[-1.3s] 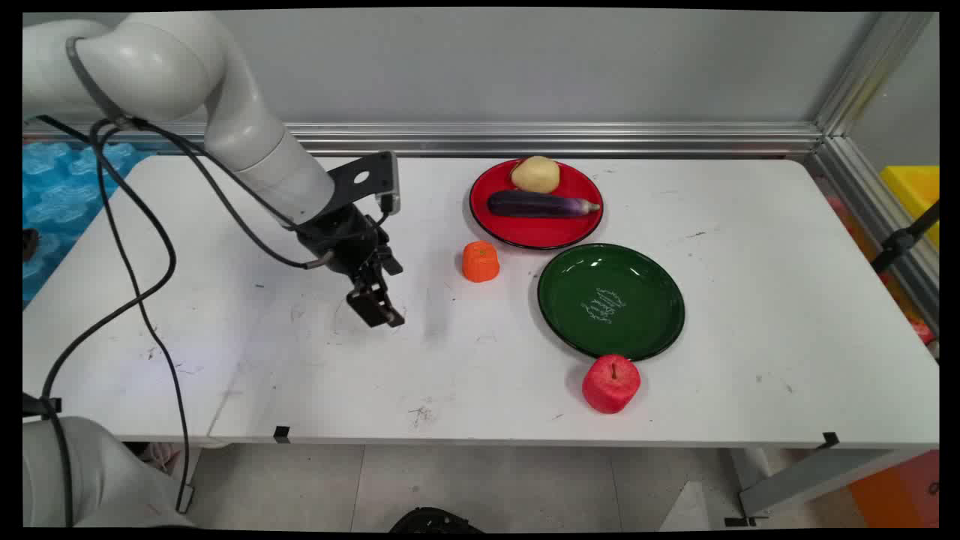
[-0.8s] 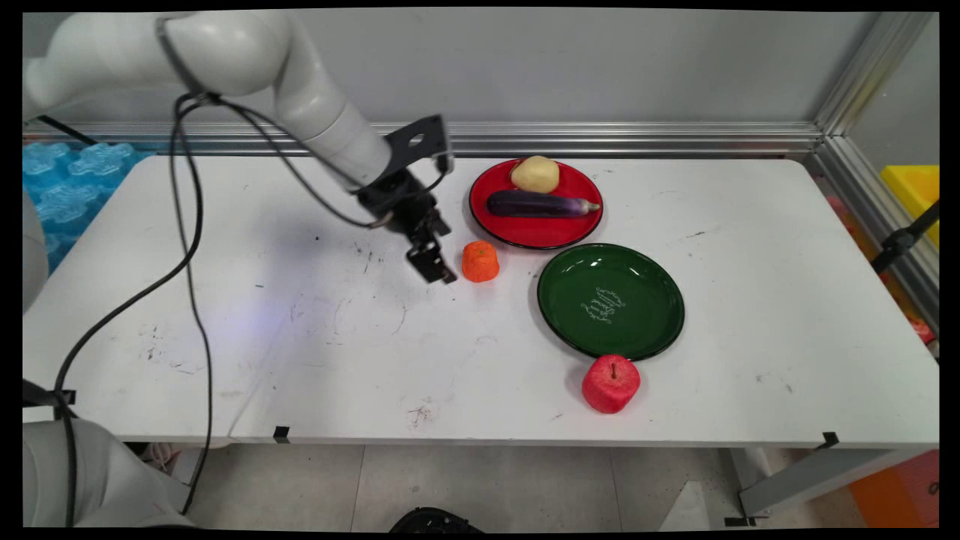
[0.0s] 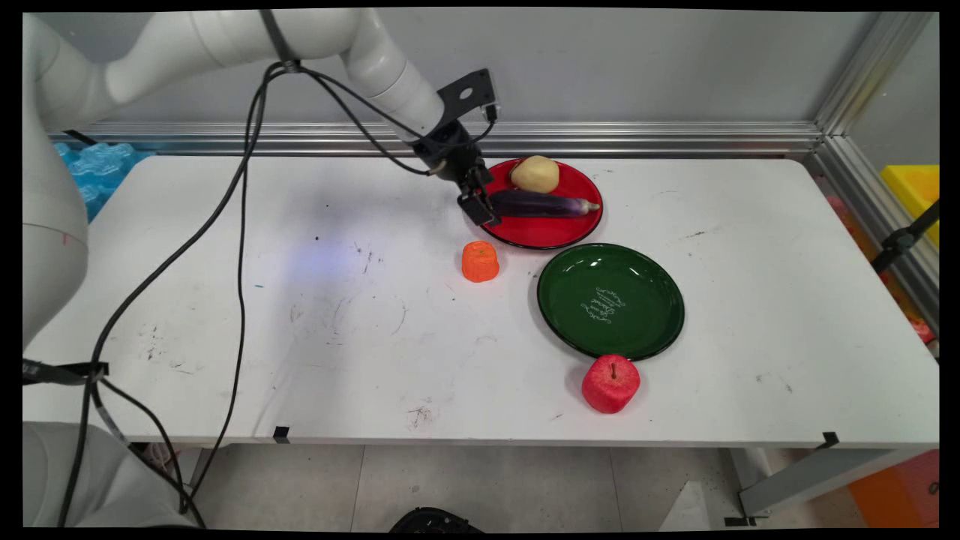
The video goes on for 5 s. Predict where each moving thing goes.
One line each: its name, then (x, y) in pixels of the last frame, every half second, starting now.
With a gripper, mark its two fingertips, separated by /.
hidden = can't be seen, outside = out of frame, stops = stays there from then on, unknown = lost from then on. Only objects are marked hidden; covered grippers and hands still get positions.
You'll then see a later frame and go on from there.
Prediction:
purple eggplant: (540, 206) (540, 206) (540, 206) (540, 206) (540, 206) (540, 206) (540, 206) (544, 204) (550, 198) (542, 215) (502, 250)
black robot gripper: (494, 222)/(489, 180) (501, 216)/(498, 177) (509, 216)/(507, 179) (517, 224)/(512, 186) (521, 228)/(514, 189) (524, 228)/(519, 191) (528, 222)/(523, 195) (531, 215)/(527, 195) (536, 207)/(533, 191) (524, 225)/(522, 207) (484, 262)/(482, 240)

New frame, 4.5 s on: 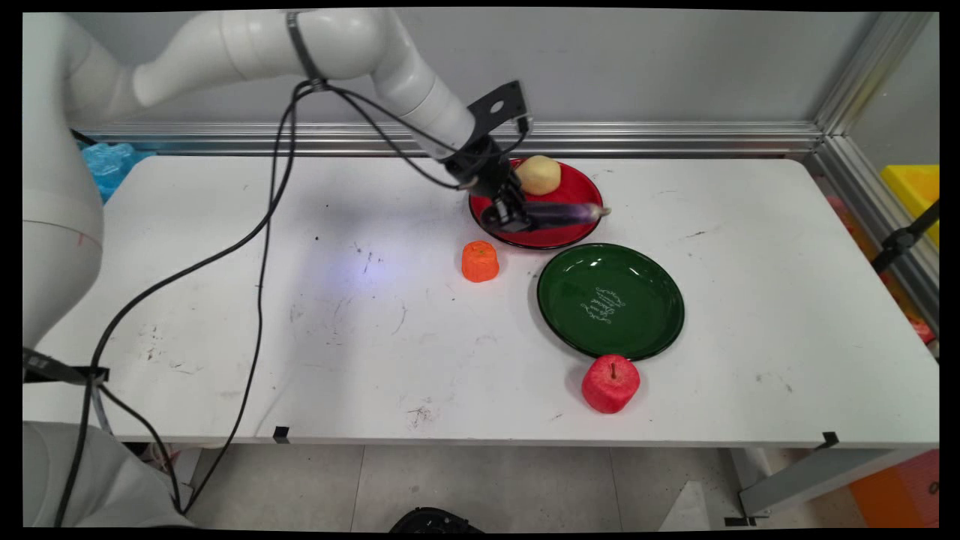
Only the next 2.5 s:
purple eggplant: (542, 216) (499, 253) (481, 267) (464, 280) (458, 288) (461, 289)
black robot gripper: (523, 226)/(521, 208) (481, 264)/(480, 242) (465, 279)/(464, 256) (451, 292)/(450, 269) (447, 300)/(447, 276) (450, 301)/(450, 278)

